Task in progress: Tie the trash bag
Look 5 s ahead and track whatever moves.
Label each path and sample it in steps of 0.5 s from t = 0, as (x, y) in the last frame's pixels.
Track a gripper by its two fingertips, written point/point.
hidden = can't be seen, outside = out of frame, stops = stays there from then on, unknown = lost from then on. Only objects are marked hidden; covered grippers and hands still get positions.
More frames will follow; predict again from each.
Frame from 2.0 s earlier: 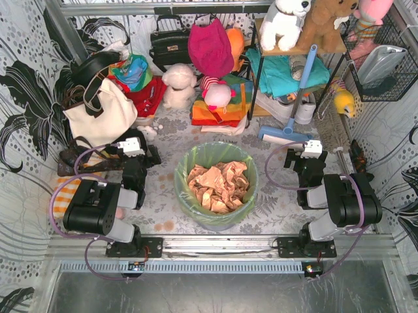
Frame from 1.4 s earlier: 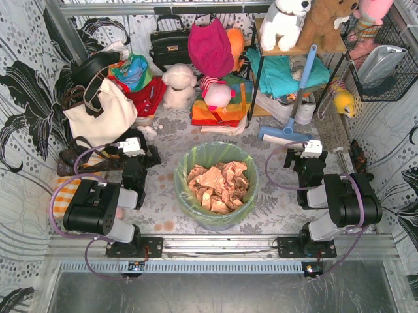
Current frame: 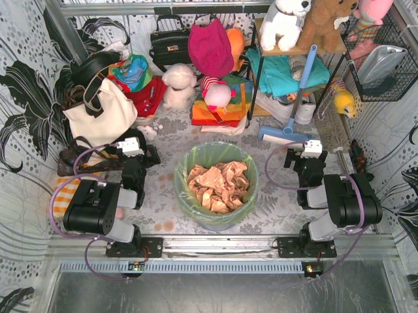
green trash bag with crumpled paper: (216, 185) (216, 185) (216, 185) (216, 185) (216, 185) (216, 185) (216, 185) (216, 184) (213, 178) (211, 168) (210, 162)
blue trash bin: (216, 187) (216, 187) (216, 187) (216, 187) (216, 187) (216, 187) (216, 187) (216, 186) (213, 181) (211, 171) (210, 165)
robot's left gripper: (131, 148)/(152, 145) (125, 146)/(146, 139) (116, 130)/(137, 118) (130, 129)/(154, 124) (170, 156)/(188, 160) (166, 164)/(180, 166) (173, 174)/(179, 174) (177, 176)/(178, 177) (174, 170)/(174, 170) (173, 161)/(173, 161) (167, 158)/(178, 157)
robot's right gripper: (291, 152)/(313, 153) (296, 140)/(319, 142) (296, 130)/(319, 135) (282, 135)/(303, 141) (264, 144)/(279, 149) (258, 158)/(266, 161) (250, 169)/(254, 171) (251, 173)/(251, 173) (247, 167)/(247, 167) (244, 149)/(244, 149) (244, 138)/(253, 140)

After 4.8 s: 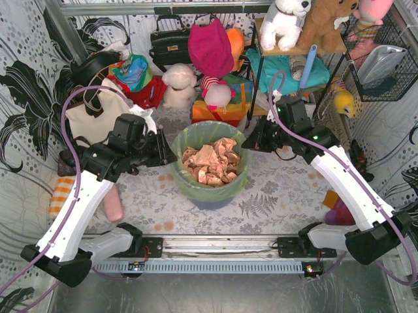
robot's left gripper: (170, 159)/(177, 159) (160, 149)/(172, 149) (164, 148)/(172, 147) (168, 151)/(171, 151) (168, 151)/(171, 151) (168, 151)/(171, 151) (167, 151)/(173, 151) (151, 148)/(163, 146) (137, 155)/(149, 151) (138, 173)/(150, 167) (161, 188)/(171, 182)
robot's right gripper: (244, 145)/(245, 145) (259, 126)/(272, 129) (264, 166)/(271, 170) (245, 174)/(250, 177) (242, 179)/(249, 182) (239, 183)/(245, 186) (241, 185)/(241, 185) (242, 183)/(242, 183) (244, 182)/(244, 182) (248, 177)/(248, 177) (249, 178)/(249, 178)

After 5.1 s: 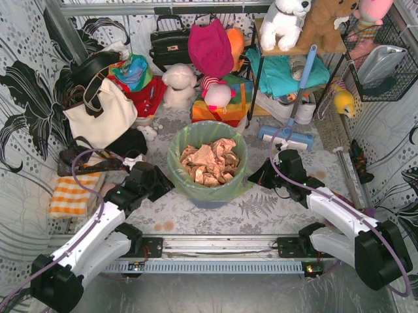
robot's left gripper: (165, 191)/(174, 185) (175, 189)/(184, 184) (181, 187)/(183, 186) (175, 181)/(175, 181) (166, 174)/(166, 174) (164, 175)/(172, 171) (172, 182)/(183, 176) (179, 187)/(188, 182) (182, 184)/(183, 184) (172, 174)/(172, 174) (168, 176)/(170, 174)
robot's right gripper: (249, 178)/(249, 178) (249, 176)/(249, 176) (249, 175)/(249, 175) (260, 173)/(260, 173) (259, 167)/(259, 167) (259, 165)/(259, 165) (253, 169)/(253, 169) (251, 169)/(251, 169) stops

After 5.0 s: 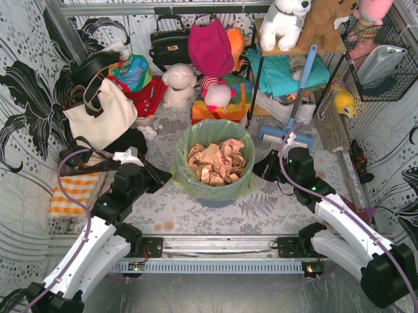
green trash bag with crumpled paper: (215, 161) (216, 160) (217, 160) (216, 160) (216, 160) (217, 160) (217, 159) (215, 154) (215, 155) (215, 160) (208, 155)
robot's left gripper: (167, 176)/(171, 174) (172, 180)/(181, 174) (178, 185)/(189, 179) (182, 185)/(186, 183) (181, 169)/(181, 169) (176, 167)/(176, 167) (175, 163)/(175, 163) (172, 152)/(172, 152) (174, 154)/(174, 154) (171, 170)/(171, 170) (167, 147)/(167, 147)
robot's right gripper: (250, 167)/(250, 167) (250, 167)/(250, 167) (249, 167)/(249, 167) (249, 168)/(249, 168) (250, 166)/(250, 166) (259, 166)/(259, 166) (262, 163)/(262, 163) (258, 138)/(258, 138) (254, 151)/(254, 151) (258, 162)/(258, 162) (246, 135)/(246, 135)

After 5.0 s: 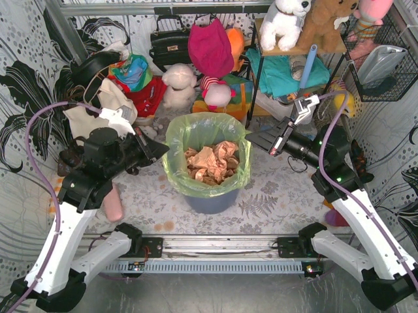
green trash bag with crumpled paper: (208, 155) (214, 153) (213, 159) (213, 154) (213, 152) (212, 158) (220, 157) stops
blue trash bin: (210, 170) (215, 163) (216, 168) (217, 164) (217, 164) (217, 164) (220, 165) stops
robot's left gripper: (167, 147)/(167, 147) (175, 149)/(175, 149) (173, 154)/(173, 154) (172, 151)/(172, 151) (167, 148)/(168, 148) (166, 161)/(171, 160) (165, 169)/(173, 167) (180, 188)/(184, 183) (186, 183)/(188, 181) (184, 181)/(184, 181) (182, 184)/(184, 183)
robot's right gripper: (246, 135)/(246, 135) (250, 153)/(250, 153) (252, 164)/(252, 164) (255, 151)/(255, 151) (263, 155)/(263, 155) (255, 160)/(255, 160) (252, 162)/(252, 162) (255, 163)/(255, 163) (254, 161)/(254, 161) (254, 162)/(254, 162) (258, 154)/(258, 154)

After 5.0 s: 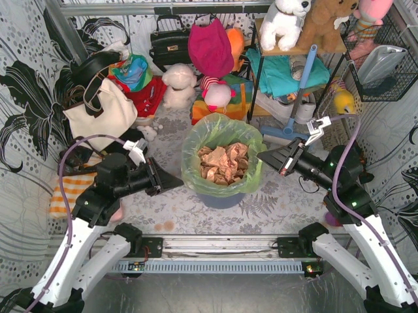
blue trash bin: (221, 166) (221, 166) (222, 167) (223, 172) (226, 176) stops
robot's left gripper: (182, 184)/(184, 183) (187, 185)/(192, 180) (191, 182)/(191, 182) (192, 180)/(192, 180) (195, 173)/(195, 173) (192, 155)/(194, 155) (170, 144)/(180, 140) (179, 168)/(186, 162) (182, 161)/(185, 154) (184, 153)/(185, 152) (202, 145)/(202, 145)
robot's right gripper: (257, 154)/(257, 154) (255, 156)/(255, 156) (255, 157)/(255, 157) (256, 148)/(256, 148) (253, 135)/(253, 135) (262, 126)/(262, 126) (266, 130)/(266, 130) (266, 130)/(266, 130) (265, 131)/(265, 131) stops

